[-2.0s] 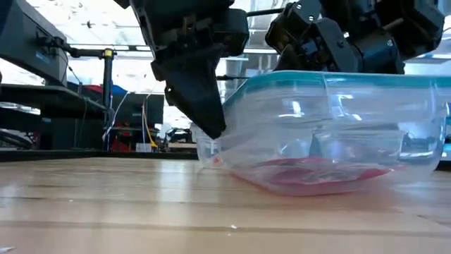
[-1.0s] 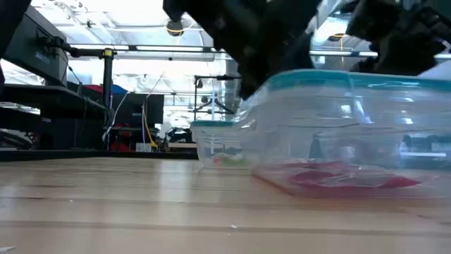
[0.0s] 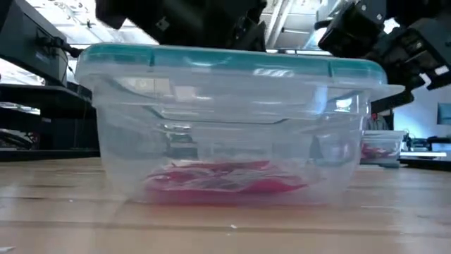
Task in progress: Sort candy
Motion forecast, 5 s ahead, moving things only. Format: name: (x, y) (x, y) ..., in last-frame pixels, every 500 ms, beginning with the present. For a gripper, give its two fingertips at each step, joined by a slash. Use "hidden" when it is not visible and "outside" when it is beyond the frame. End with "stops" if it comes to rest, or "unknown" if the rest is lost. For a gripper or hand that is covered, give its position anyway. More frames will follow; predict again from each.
teal-lidded clear container with red candy packets: (233, 123) (223, 111) (190, 119) (129, 127) (62, 134) stops
teal-lidded clear container with green and red candies: hidden hidden hidden hidden (254, 145) (254, 145) (254, 145) (254, 145) (246, 145) (237, 145) (237, 145)
clear container with purple candy packets: (362, 147) (362, 147) (362, 147) (362, 147) (362, 147) (362, 147) (375, 134) (389, 121) (383, 134) (377, 147) (377, 147)
left gripper: (236, 99)/(257, 95) (230, 78)/(248, 75) (240, 85)/(269, 81) (194, 72)/(214, 68) (133, 51)/(138, 48) (133, 60)/(137, 57) (132, 63)/(136, 60) (131, 66)/(135, 64) stops
right gripper: (345, 99)/(366, 113) (342, 105)/(364, 119) (326, 111)/(346, 116) (332, 114)/(345, 117) (344, 116)/(349, 119) (345, 142)/(350, 139) (361, 126)/(367, 123) (376, 109)/(384, 107) (345, 97)/(351, 96) (313, 85)/(318, 85) (306, 109)/(314, 110)

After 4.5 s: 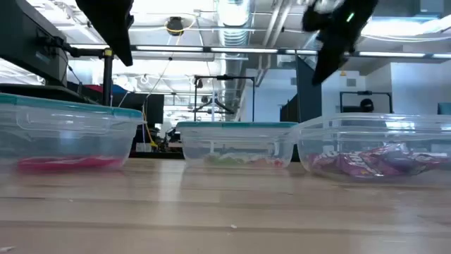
clear lid with teal rim: hidden hidden hidden hidden hidden hidden (349, 138) (359, 86) (384, 35) (408, 59) (395, 73)
left gripper: (128, 67)/(133, 64) (128, 66)/(133, 64) (129, 66)/(134, 63) (130, 66)/(135, 63) (131, 66)/(136, 63) (135, 65)/(140, 62) (138, 63)/(143, 60) (155, 57)/(161, 54) (162, 56)/(168, 52) stops
right gripper: (313, 85)/(318, 85) (306, 109)/(314, 110) (300, 134)/(311, 135) (296, 150)/(308, 151) (295, 155)/(307, 155) (300, 155)/(309, 155) (317, 134)/(324, 134) (352, 44)/(360, 43) outside outside (365, 14)/(375, 13)

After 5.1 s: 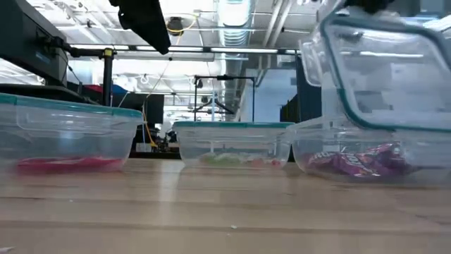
teal-lidded clear container with green and red candies: (234, 145) (234, 145) (235, 145) (235, 145) (235, 145) (235, 145) (228, 145) (218, 145) stops
clear container with purple candy packets: (373, 147) (372, 148) (371, 148) (369, 148) (369, 147) (365, 147) (355, 146) (342, 145) (338, 147) stops
clear lid with teal rim: (391, 74) (384, 88) (377, 101) (370, 115) (371, 117) (369, 118) (362, 118) (354, 119) (349, 125) stops
left gripper: (163, 55)/(169, 52) (164, 55)/(170, 51) (165, 54)/(171, 51) (166, 54)/(171, 50) (164, 52)/(169, 49) (165, 63)/(171, 59) (175, 63)/(181, 59) (187, 61)/(194, 56) (229, 67)/(241, 56) (303, 113)/(319, 107) (320, 128)/(336, 123)
right gripper: (365, 14)/(375, 13) (351, 44)/(359, 42) (337, 73)/(343, 72) (323, 103)/(327, 102) (336, 115)/(342, 115) (347, 121)/(358, 121) (345, 124)/(355, 123) (340, 127)/(349, 126) (319, 114)/(324, 112) (326, 127)/(333, 126) (330, 133)/(338, 133)

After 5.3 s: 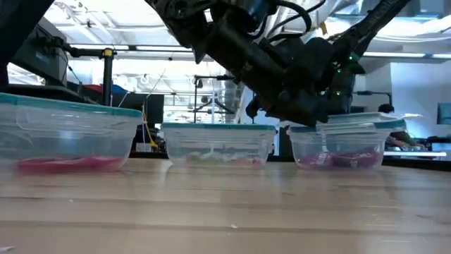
clear lid with teal rim: (348, 123) (345, 125) (343, 124) (341, 124) stops
left gripper: (313, 128)/(328, 121) (297, 113)/(312, 106) (294, 126)/(305, 120) (292, 139)/(298, 135) (294, 138)/(301, 134) (297, 134)/(307, 130) (300, 131)/(312, 126) (297, 133)/(310, 129) (293, 136)/(305, 134) (270, 130)/(280, 128) (243, 122)/(250, 120)
right gripper: (330, 131)/(338, 131) (323, 126)/(330, 124) (330, 130)/(338, 129) (337, 135)/(347, 134) (338, 135)/(349, 135) (338, 135)/(349, 135) (338, 134)/(349, 134) (339, 134)/(350, 134) (340, 134)/(351, 134) (358, 121)/(366, 120) (380, 106)/(386, 103)

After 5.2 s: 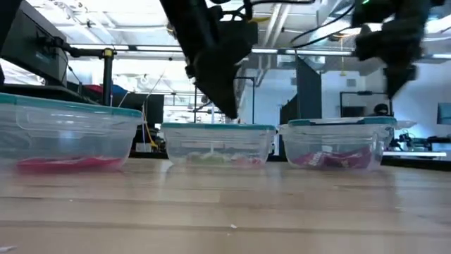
teal-lidded clear container with green and red candies: (218, 145) (218, 145) (210, 145) stops
clear container with purple candy packets: (335, 146) (328, 146) (320, 147) (318, 147) (318, 147) (323, 147) (337, 146) (339, 146) (341, 146) stops
clear lid with teal rim: (339, 122) (334, 123) (324, 127) (322, 128) (323, 128) (328, 127) (341, 123) (343, 121) (345, 120) (348, 118) (347, 115)
left gripper: (233, 119)/(237, 116) (229, 123)/(234, 121) (227, 125)/(232, 122) (266, 141)/(276, 139) (305, 158)/(320, 158) (299, 162)/(315, 163) (296, 158)/(310, 157) (292, 157)/(305, 157) (288, 156)/(300, 156) (278, 151)/(288, 152) (282, 157)/(296, 159)
right gripper: (388, 99)/(393, 97) (404, 137)/(408, 133) (391, 125)/(396, 122) (355, 122)/(361, 120) (324, 126)/(332, 125) (332, 135)/(342, 135) (342, 133)/(351, 133) (344, 132)/(354, 132) (346, 131)/(356, 131) (353, 129)/(363, 129) (357, 126)/(368, 126)

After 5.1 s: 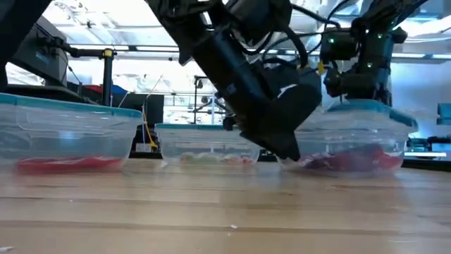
clear container with purple candy packets: (342, 145) (342, 145) (341, 145) (341, 145) (340, 145) (340, 145) (338, 145) (332, 145) (359, 146) (363, 146) (363, 146)
clear lid with teal rim: (347, 114) (347, 116) (346, 116) (344, 116) (343, 117) (343, 117) (340, 117) (335, 117) (361, 119) (366, 119) (366, 119)
left gripper: (284, 159)/(298, 161) (275, 164)/(283, 164) (270, 149)/(287, 146) (284, 161)/(301, 158) (292, 166)/(308, 164) (254, 138)/(265, 137) (218, 101)/(225, 98) (217, 104)/(223, 100) (217, 102)/(223, 98) (223, 102)/(235, 98) (241, 102)/(252, 95)
right gripper: (358, 125)/(369, 125) (362, 127)/(372, 127) (362, 127)/(372, 127) (362, 128)/(372, 128) (358, 125)/(368, 124) (332, 112)/(341, 110) (286, 116)/(300, 120) (283, 119)/(297, 123) (317, 120)/(330, 123) (362, 106)/(369, 107) (402, 123)/(413, 126)

